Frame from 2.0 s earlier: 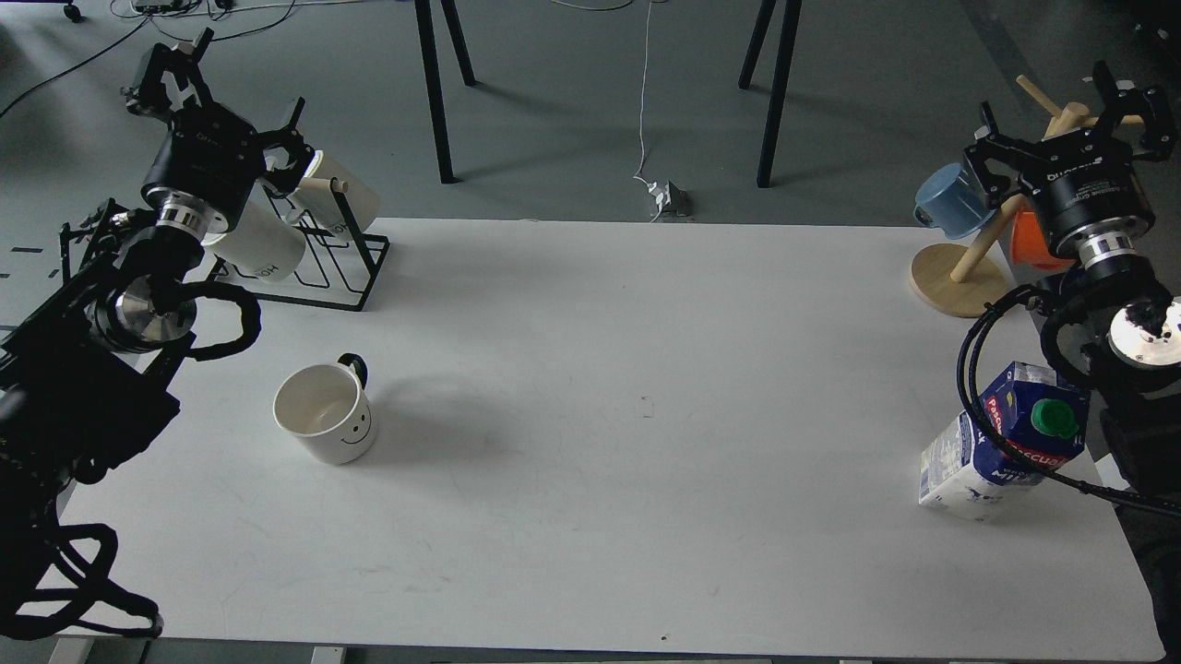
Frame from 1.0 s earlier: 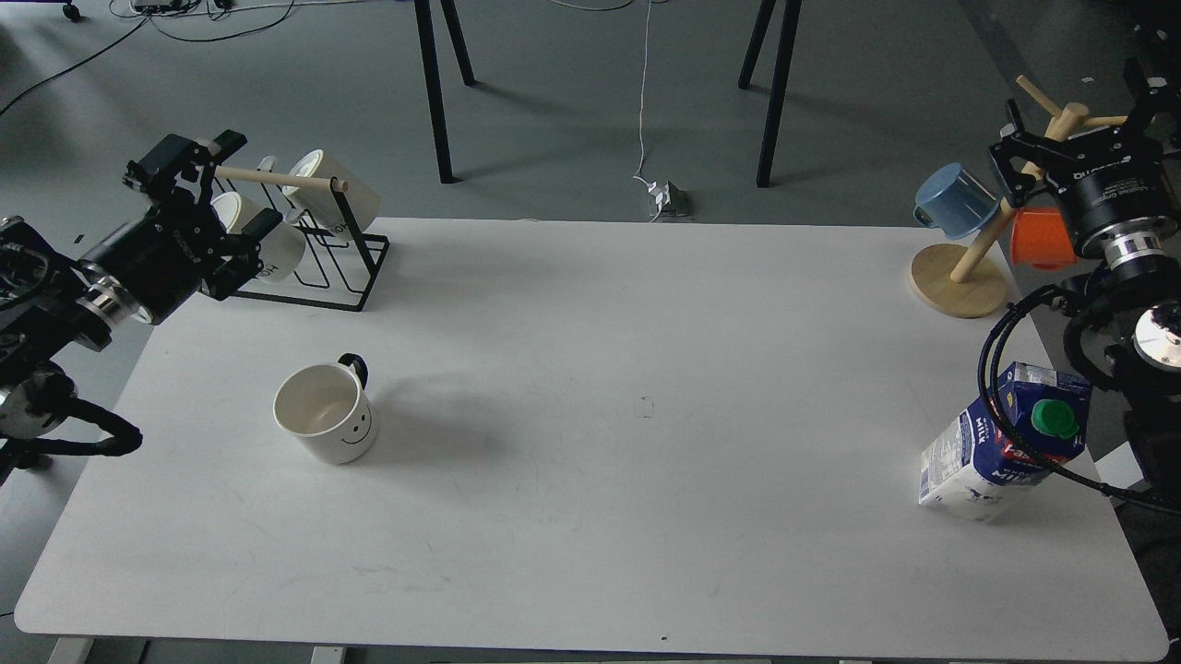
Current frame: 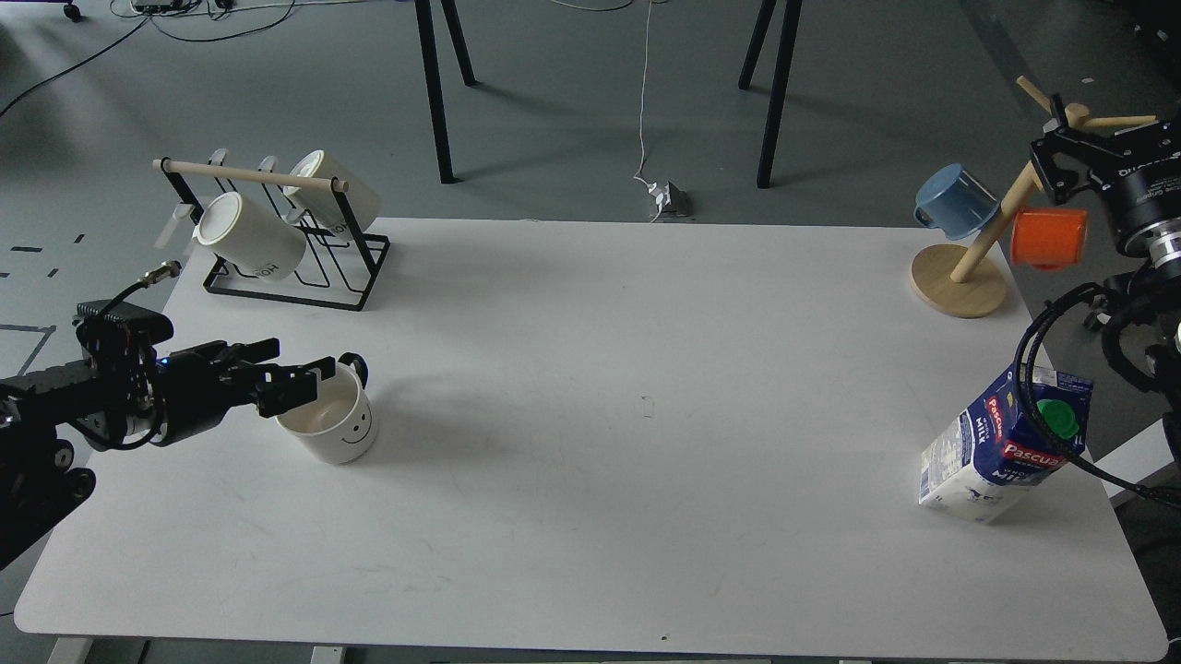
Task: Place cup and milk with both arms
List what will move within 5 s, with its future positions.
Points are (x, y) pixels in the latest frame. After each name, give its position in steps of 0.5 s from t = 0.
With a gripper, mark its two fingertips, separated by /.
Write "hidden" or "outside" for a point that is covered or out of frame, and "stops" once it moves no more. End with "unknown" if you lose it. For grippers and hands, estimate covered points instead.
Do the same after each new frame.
white smiley mug with black handle: (327, 409) (327, 409) (357, 381) (482, 358) (648, 419) (661, 470) (663, 464) stops
robot's left gripper: (327, 371)/(277, 356) (316, 396)/(282, 383) (304, 394)/(303, 393) (440, 314)/(439, 314) (647, 407)/(646, 406) (649, 447)/(642, 438) (669, 393)/(620, 351) (515, 66)/(494, 121) outside/(324, 24) outside/(263, 56) (164, 1)/(258, 66)
robot's right gripper: (1173, 74)/(1059, 108) (1178, 68)/(1063, 101) (1179, 68)/(1064, 101) (1168, 62)/(1054, 96) outside/(1067, 94) (1179, 64)/(1064, 98) outside/(1071, 99) outside/(1108, 140) outside (1172, 520)/(1066, 524) (1044, 508)/(952, 519)

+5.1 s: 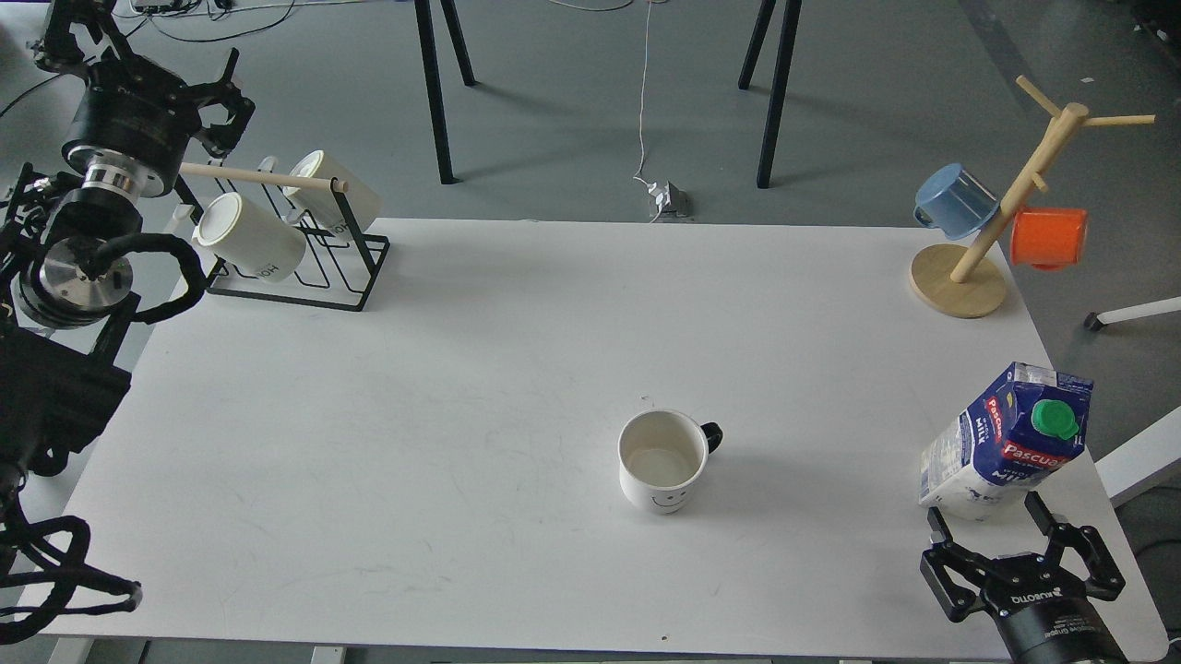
blue and white milk carton: (1002, 441) (1004, 435) (1004, 439) (1004, 439) (1004, 439) (1004, 439) (1002, 434) (931, 412) (799, 435) (769, 442) (763, 441)
robot's left gripper: (163, 2)/(257, 67) outside/(252, 63) outside/(250, 65) (150, 6)/(246, 73) (154, 7)/(249, 74) (152, 16)/(245, 82) (148, 24)/(241, 89) (136, 19)/(230, 85) (91, 13)/(188, 83) (79, 15)/(177, 84) (77, 15)/(176, 84)
robot's right gripper: (1031, 506)/(941, 518) (1025, 491)/(935, 500) (1028, 510)/(938, 520) (1061, 499)/(967, 507) (1066, 471)/(971, 478) (1065, 429)/(977, 435) (1049, 423)/(995, 426) (985, 393)/(932, 400) (837, 416)/(789, 431) (802, 426)/(753, 442) (814, 426)/(738, 449)

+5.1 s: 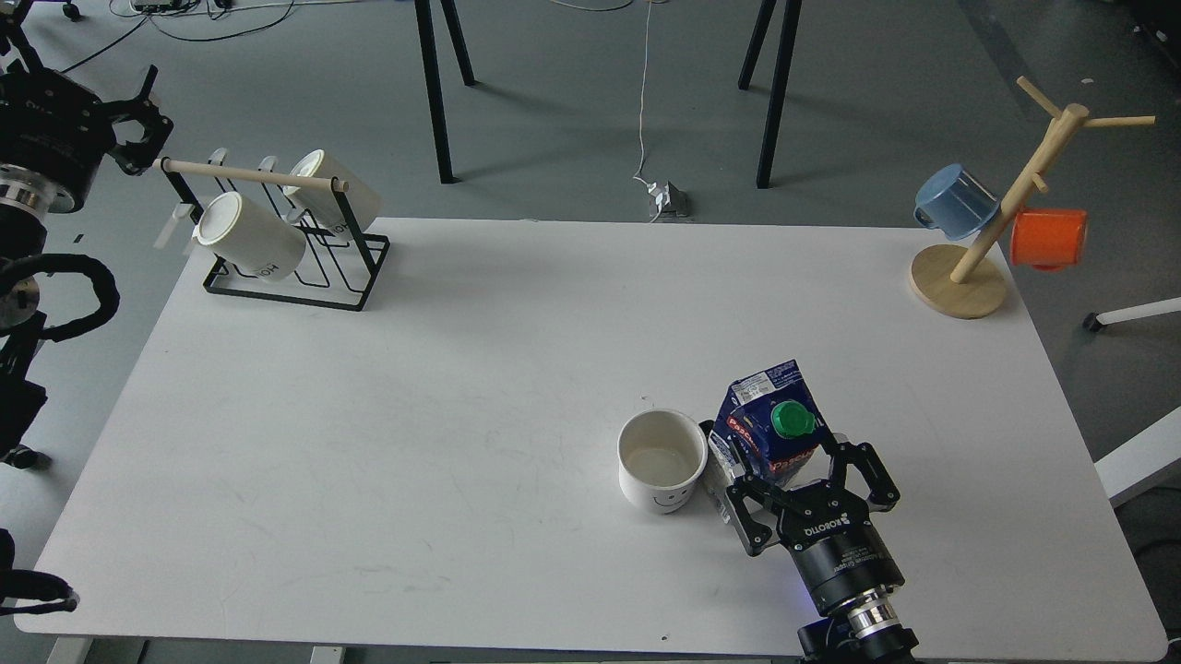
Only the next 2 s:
robot's left gripper: (78, 15)/(176, 84) (76, 13)/(175, 82) (74, 14)/(173, 83) (75, 13)/(176, 81) (102, 10)/(199, 77)
robot's right gripper: (814, 426)/(737, 449) (826, 445)/(747, 472) (896, 526)/(815, 555) (1134, 334)/(1025, 369) outside/(1068, 61)

